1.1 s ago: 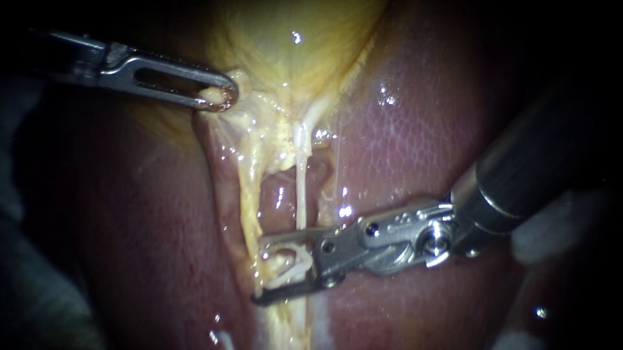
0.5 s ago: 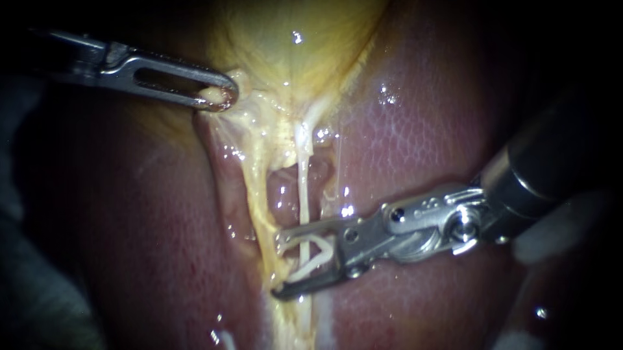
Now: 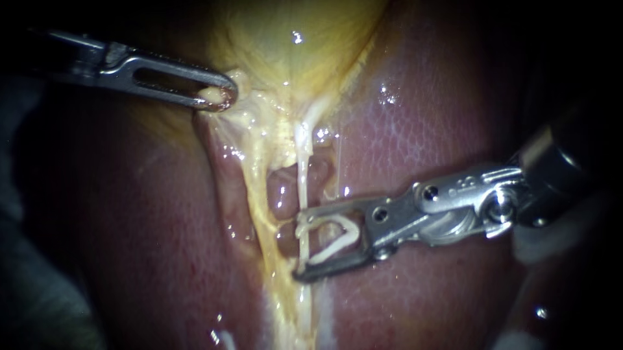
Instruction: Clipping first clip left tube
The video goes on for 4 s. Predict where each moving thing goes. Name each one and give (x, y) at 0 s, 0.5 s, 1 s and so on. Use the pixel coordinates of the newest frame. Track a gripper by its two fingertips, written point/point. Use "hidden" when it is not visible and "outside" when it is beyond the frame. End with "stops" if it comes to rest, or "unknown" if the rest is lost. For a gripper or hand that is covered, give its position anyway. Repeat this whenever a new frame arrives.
white surgical clip: (331, 236) (338, 224) (331, 219) (321, 224) (310, 242) (289, 245) (271, 252) (265, 277) (261, 281)
right gripper: (298, 216)/(295, 276) (303, 204)/(298, 264) (297, 201)/(289, 254) (289, 211)/(282, 252) (278, 228)/(275, 267) (258, 231)/(254, 270) (241, 239)/(236, 279) (233, 266)/(231, 308) (229, 278)/(228, 300)

